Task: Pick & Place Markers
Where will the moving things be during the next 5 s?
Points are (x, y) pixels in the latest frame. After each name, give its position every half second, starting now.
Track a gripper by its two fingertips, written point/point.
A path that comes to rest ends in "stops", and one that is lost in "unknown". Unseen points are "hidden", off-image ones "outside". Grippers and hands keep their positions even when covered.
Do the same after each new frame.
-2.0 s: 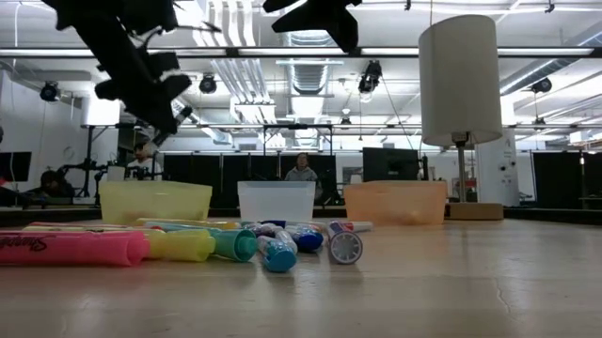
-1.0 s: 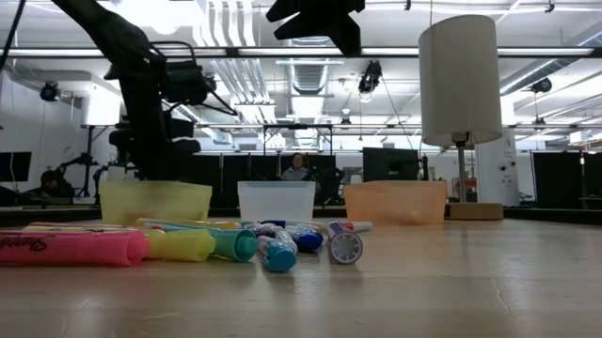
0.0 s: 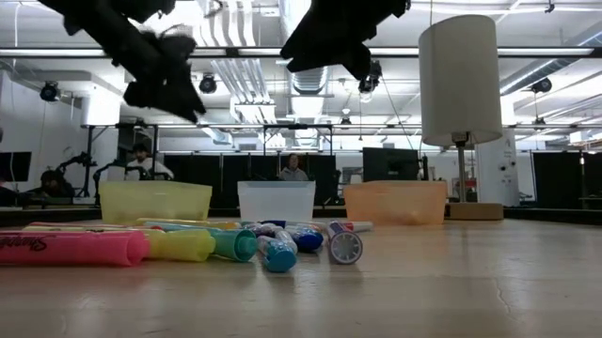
orange highlighter: (188, 226) (188, 226) (188, 226) (188, 226) (188, 226) (188, 226) (188, 226) (202, 218) (219, 208) (225, 155) (230, 46)
purple marker: (343, 242) (343, 242) (343, 242) (343, 242) (343, 242) (343, 242) (343, 242) (352, 242) (362, 242) (356, 242) (355, 242)
marker with dark blue cap: (301, 238) (301, 238) (301, 238) (301, 238) (301, 238) (301, 238) (301, 238) (309, 237) (319, 237) (316, 237) (313, 237)
robot's left gripper: (195, 118)/(203, 112) (193, 85)/(193, 71) (178, 81)/(172, 65) (177, 80)/(170, 64) (171, 94)/(163, 79) (164, 161)/(153, 156) (165, 196)/(151, 193) (166, 236)/(152, 239) (166, 221)/(162, 221) (174, 169)/(170, 167) (194, 66)/(190, 58)
robot's right gripper: (284, 57)/(290, 68) (285, 59)/(290, 68) (287, 68)/(292, 76) (291, 74)/(294, 81) (310, 109)/(314, 115) (318, 121)/(321, 126) (318, 121)/(321, 126) (318, 121)/(321, 126) (314, 118)/(317, 123) (329, 115)/(333, 121) (288, 65)/(295, 83)

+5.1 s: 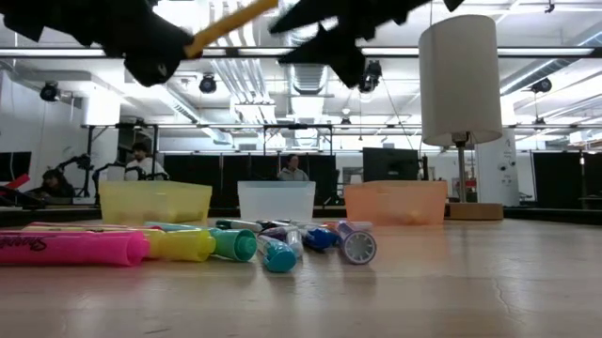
orange highlighter: (231, 23) hidden hidden hidden hidden hidden hidden hidden (355, 96) (375, 145) (383, 175)
robot's left gripper: (196, 49)/(192, 41) outside outside outside outside outside outside (230, 20)/outside (229, 19)/outside (228, 21)/outside (227, 30)/(222, 1)
robot's right gripper: (271, 35)/(278, 60) outside outside outside outside outside outside (287, 23)/(291, 28) (347, 103)/(351, 105) (367, 153)/(372, 153) (374, 180)/(378, 180)

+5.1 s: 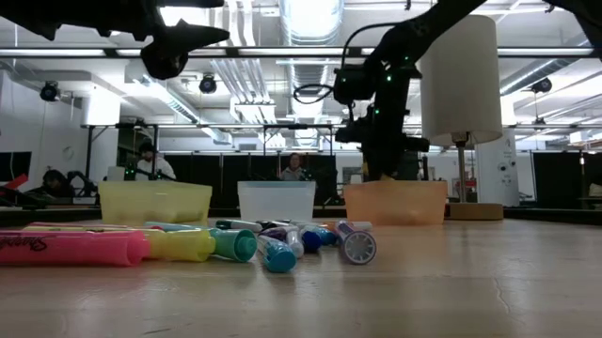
red highlighter: (96, 235) (96, 235) (96, 235) (96, 235) (96, 235) (96, 235) (122, 229) (149, 191) (179, 102) (203, 31) hidden
yellow highlighter: (122, 243) (122, 243) (122, 243) (122, 243) (122, 243) (122, 243) (125, 243) (128, 242) (132, 241) stops
green highlighter: (207, 240) (207, 240) (207, 240) (207, 240) (207, 240) (207, 240) (239, 237) (255, 236) (248, 236) stops
marker with turquoise cap: (275, 253) (275, 253) (275, 253) (275, 253) (275, 253) (275, 253) (294, 250) (308, 249) (313, 249) stops
marker with dark blue cap: (307, 238) (307, 238) (307, 238) (307, 238) (307, 238) (307, 238) (314, 237) (318, 236) stops
robot's left gripper: (226, 32)/(222, 4) (212, 65)/(207, 38) (183, 113)/(175, 93) (122, 158)/(97, 141) (79, 202)/(41, 190) (69, 239)/(23, 236) (77, 246)/(55, 244) (100, 212)/(92, 210) (163, 118)/(159, 112) (178, 29)/(175, 18) outside
robot's right gripper: (375, 186)/(380, 186) (374, 196)/(382, 196) (363, 172)/(374, 173) (332, 109)/(342, 115) (309, 42)/(315, 51) (306, 10)/(311, 22) (306, 11)/(310, 22) (306, 11)/(310, 22) (303, 16)/(307, 29) outside/(284, 30) outside

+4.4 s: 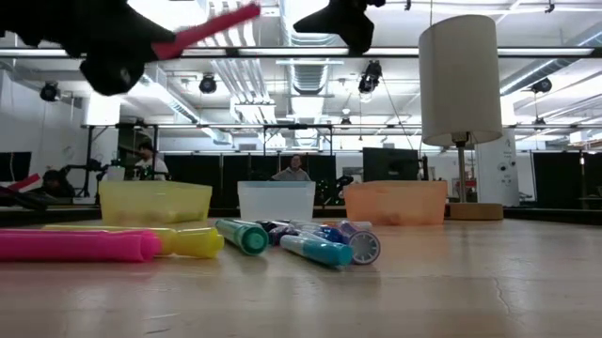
red highlighter: (203, 31) hidden hidden hidden hidden hidden (260, 35) (339, 102) (374, 140) (387, 175) hidden
robot's left gripper: (177, 48)/(174, 38) outside outside outside outside (194, 1)/outside (190, 35)/(185, 6) (188, 38)/(181, 7) (187, 38)/(180, 8) (187, 40)/(180, 9) (186, 45)/(179, 15)
robot's right gripper: outside/(296, 28) outside/(232, 3) outside outside outside outside (253, 26)/(256, 32) (337, 102)/(342, 104) (369, 134)/(374, 135) (378, 172)/(383, 173) (380, 192)/(387, 192)

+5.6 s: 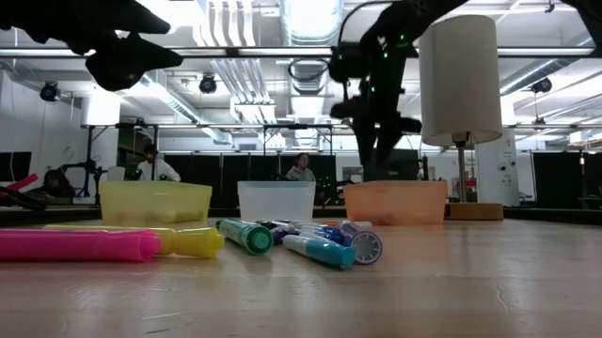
pink highlighter: (78, 245) (78, 245) (78, 245) (79, 245) (92, 241) hidden hidden hidden hidden hidden hidden
yellow highlighter: (135, 240) (135, 240) (135, 240) (137, 240) (157, 236) (168, 233) stops
green highlighter: (246, 236) (246, 236) (246, 236) (246, 236) (259, 236) stops
robot's left gripper: (178, 56)/(168, 28) (141, 122)/(113, 98) (49, 174)/outside (30, 252)/outside (42, 251)/(16, 252) (94, 186)/(84, 183) (153, 31)/(149, 22) outside outside outside outside
robot's right gripper: (364, 165)/(377, 166) (349, 105)/(361, 108) (326, 62)/(336, 69) (320, 60)/(331, 67) (316, 54)/(326, 62) (291, 4)/(300, 18) outside outside outside outside outside

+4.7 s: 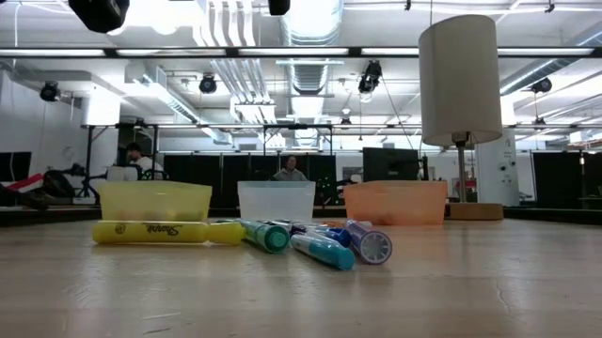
robot's left gripper: outside outside outside outside (177, 15)/outside (176, 14)/outside (176, 14)/outside (175, 15)/outside (174, 23)/outside (169, 45)/(160, 16) (161, 105)/(144, 88)
robot's right gripper: outside outside outside outside (276, 39)/(280, 44) (352, 112)/(356, 113) (370, 150)/(374, 151) (380, 180)/(384, 180) (376, 188)/(385, 189) (359, 157)/(370, 159) (323, 112)/(332, 117)

